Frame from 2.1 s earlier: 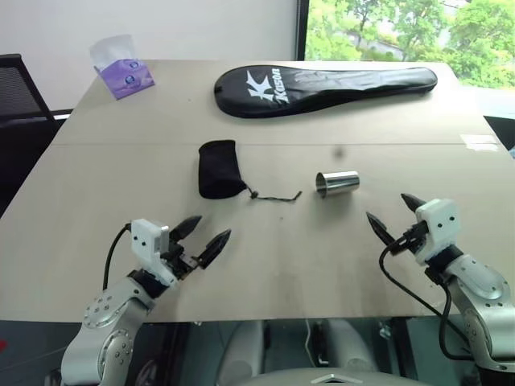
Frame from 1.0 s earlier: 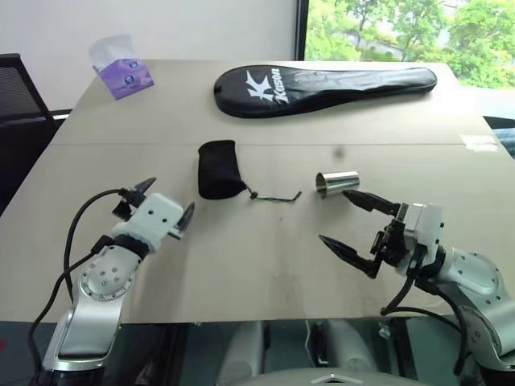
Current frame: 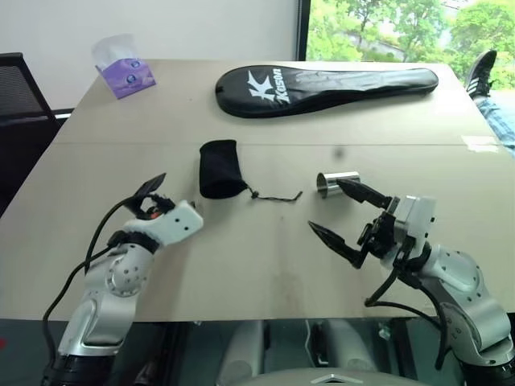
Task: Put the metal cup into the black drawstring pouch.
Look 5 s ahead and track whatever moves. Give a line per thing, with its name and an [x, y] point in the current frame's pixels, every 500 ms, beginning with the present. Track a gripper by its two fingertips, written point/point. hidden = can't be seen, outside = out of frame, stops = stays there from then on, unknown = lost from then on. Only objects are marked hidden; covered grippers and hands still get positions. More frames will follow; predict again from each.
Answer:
black drawstring pouch: [222, 170] [221, 170] [221, 170] [226, 171] [240, 174] [242, 173] [241, 173] [241, 174] [244, 173] [256, 173] [258, 178]
metal cup: [337, 183] [337, 183] [337, 183] [337, 183] [337, 183] [338, 183] [346, 180] [353, 171] [340, 166] [304, 188] [275, 196]
left gripper: [167, 173]/[193, 203] [203, 155]/[215, 189] [216, 156]/[222, 183] [227, 166]/[230, 175] [239, 170]/[242, 174] [242, 170]/[244, 174] [241, 170]/[243, 174] [241, 171]/[243, 175] [244, 171]/[246, 175] [263, 176]/[264, 181] [268, 181]/[268, 186]
right gripper: [336, 179]/[307, 221] [341, 186]/[314, 224] [342, 184]/[314, 221] [345, 180]/[317, 217] [354, 173]/[326, 206] [344, 166]/[323, 193] [346, 171]/[337, 184] [356, 173]/[352, 178] [348, 168]/[345, 173] [319, 180]/[316, 187] [288, 190]/[285, 196]

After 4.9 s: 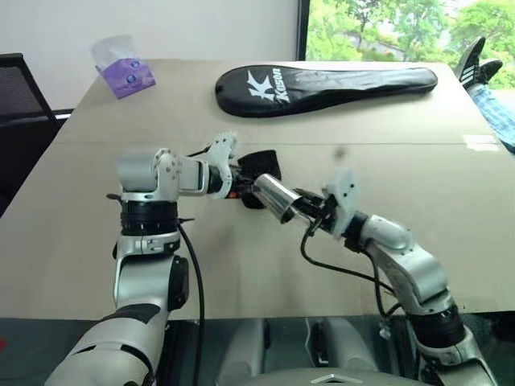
black drawstring pouch: [259, 179] [256, 177] [253, 175] [252, 173] [246, 171] [251, 176] [259, 182] [253, 175] [241, 186] [229, 196] [222, 204]
metal cup: [276, 198] [269, 190] [261, 183] [256, 178] [251, 176] [257, 181] [266, 185] [258, 175] [248, 186] [237, 197] [231, 205]
left gripper: [267, 182]/[267, 187] [270, 180]/[270, 185] [272, 178]/[272, 183] [273, 181]/[273, 186] [267, 180]/[268, 185] [271, 183]/[272, 188] [264, 180]/[266, 185] [249, 169]/[250, 174] [239, 179]/[240, 184] [229, 189]/[230, 194] [223, 197]/[224, 202]
right gripper: [291, 191]/[287, 198] [279, 185]/[276, 191] [267, 178]/[264, 184] [261, 173]/[259, 179] [255, 169]/[252, 175] [262, 170]/[259, 177] [293, 156]/[274, 188] [315, 166]/[291, 196] [300, 165]/[285, 185] [286, 164]/[278, 174] [282, 154]/[280, 157]

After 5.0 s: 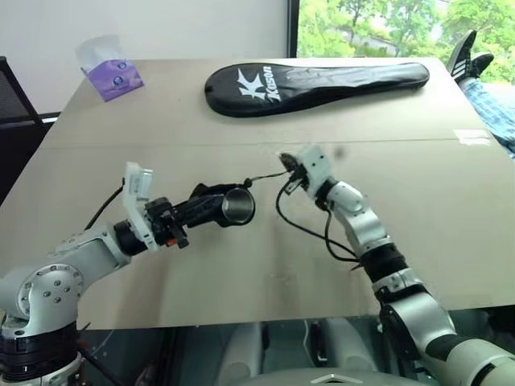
black drawstring pouch: [222, 204] [223, 208] [221, 210] [215, 214] [230, 213] [261, 203] [270, 201] [274, 199] [269, 197] [264, 195] [253, 159]
metal cup: [231, 205] [232, 210] [230, 211] [225, 216] [227, 219] hidden hidden hidden hidden hidden hidden
left gripper: [223, 197]/[224, 202] [224, 202]/[226, 207] [221, 203]/[223, 208] [217, 209]/[219, 214] [219, 205]/[224, 211] [220, 188]/[234, 196] [234, 163]/[253, 182] [291, 132]/[314, 156] [293, 143]/[305, 154] [286, 166]/[291, 170] [274, 142]/[278, 146]
right gripper: [282, 154]/[280, 157] [291, 156]/[287, 162] [282, 183]/[268, 203] [254, 182]/[244, 198] [269, 166]/[267, 170] [296, 134]/[294, 138] [296, 111]/[295, 117] [285, 107]/[283, 113] [305, 100]/[303, 105] [357, 84]/[356, 88] [369, 86]/[367, 90]

